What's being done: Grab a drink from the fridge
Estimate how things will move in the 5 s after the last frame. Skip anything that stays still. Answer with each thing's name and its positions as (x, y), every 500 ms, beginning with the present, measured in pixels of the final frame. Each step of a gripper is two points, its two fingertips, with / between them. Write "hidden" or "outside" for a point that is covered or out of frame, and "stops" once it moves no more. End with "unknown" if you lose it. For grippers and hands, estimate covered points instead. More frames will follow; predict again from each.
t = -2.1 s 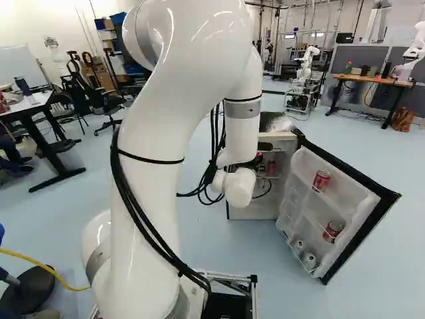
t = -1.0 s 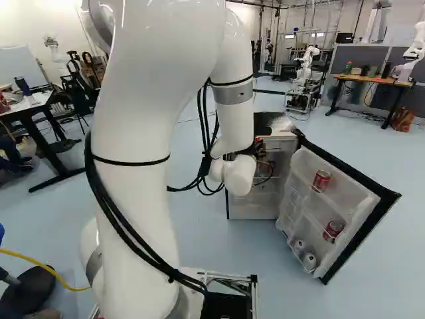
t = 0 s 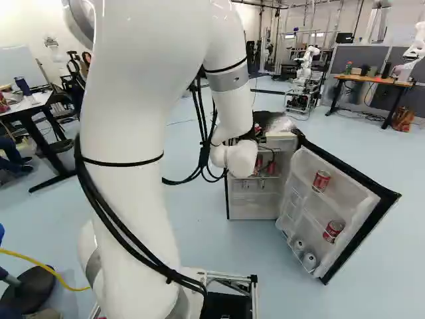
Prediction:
red soda can: (254, 132) (253, 127) (252, 126) (252, 124) (252, 123) (252, 123) (252, 123) (252, 123) (252, 123) (252, 123) hidden
robot's right gripper: (251, 129)/(261, 129) (250, 123)/(260, 122) (247, 122)/(257, 121) (246, 120)/(256, 119) (247, 119)/(256, 118) (249, 118)/(258, 118) (250, 118)/(259, 118) (242, 119)/(266, 119) (242, 120)/(267, 120) (246, 116)/(274, 116) (258, 111)/(287, 112)

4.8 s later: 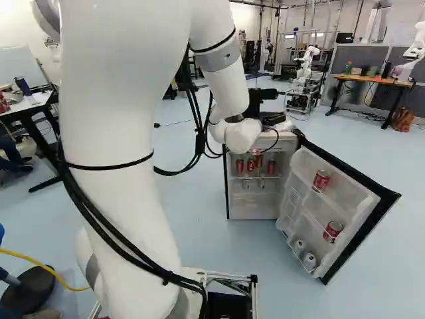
robot's right gripper: (253, 112)/(281, 113) (265, 113)/(295, 114) (281, 117)/(312, 121) (297, 121)/(329, 130) (312, 125)/(344, 139) (324, 128)/(357, 145) (335, 131)/(370, 149) (344, 137)/(381, 156) (351, 144)/(389, 163) (357, 151)/(396, 170) (362, 157)/(400, 176)

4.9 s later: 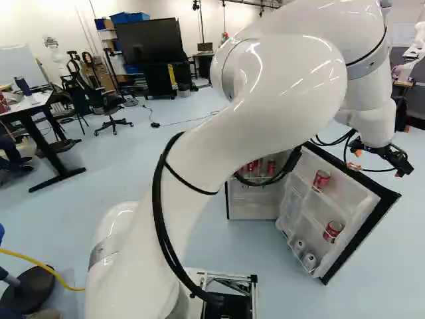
black mini fridge door: (330, 210) (330, 210) (330, 210) (330, 210) (330, 210) (328, 211) (324, 212) (317, 212) (308, 213) (300, 212) (292, 211)
robot's right gripper: (361, 156)/(399, 175) (360, 162)/(396, 181) (357, 168)/(392, 187) (355, 170)/(390, 190) (354, 173)/(388, 194) (354, 177)/(389, 199) (353, 180)/(389, 204) (347, 184)/(382, 208) (339, 187)/(374, 212) (331, 190)/(365, 217) (323, 193)/(357, 220)

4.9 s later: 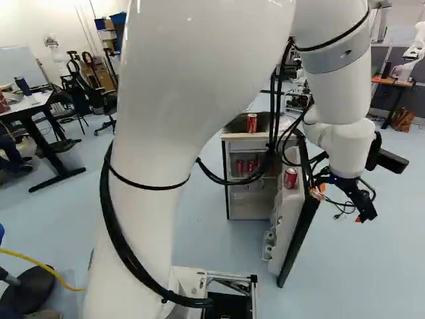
black mini fridge door: (294, 211) (286, 211) (281, 209) (275, 207) (272, 204) (269, 202) (268, 200) (268, 198) (267, 195) (265, 191) (264, 188)
robot's right gripper: (325, 193)/(359, 220) (319, 194)/(353, 222) (311, 194)/(345, 222) (300, 195)/(332, 223) (290, 192)/(322, 218) (281, 188)/(312, 213) (270, 185)/(300, 208) (261, 185)/(290, 205) (251, 178)/(280, 195) (241, 170)/(270, 183) (232, 163)/(260, 172)

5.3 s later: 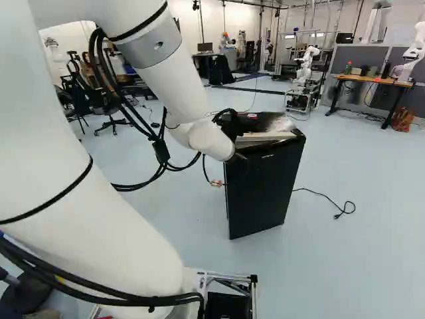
robot's right gripper: (230, 159)/(257, 167) (231, 159)/(258, 167) (234, 157)/(260, 165) (235, 154)/(261, 160) (233, 153)/(259, 157) (231, 152)/(256, 155) (231, 151)/(256, 154) (231, 150)/(256, 153) stops

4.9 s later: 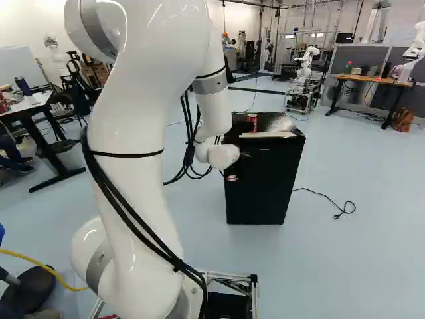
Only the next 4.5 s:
robot's right gripper: (231, 147)/(255, 150) (231, 148)/(255, 150) (231, 151)/(256, 154) (231, 142)/(258, 145) (231, 130)/(258, 132) (231, 126)/(257, 127) (233, 123)/(258, 124) (238, 122)/(263, 123) (243, 124)/(267, 125) (247, 123)/(265, 124)

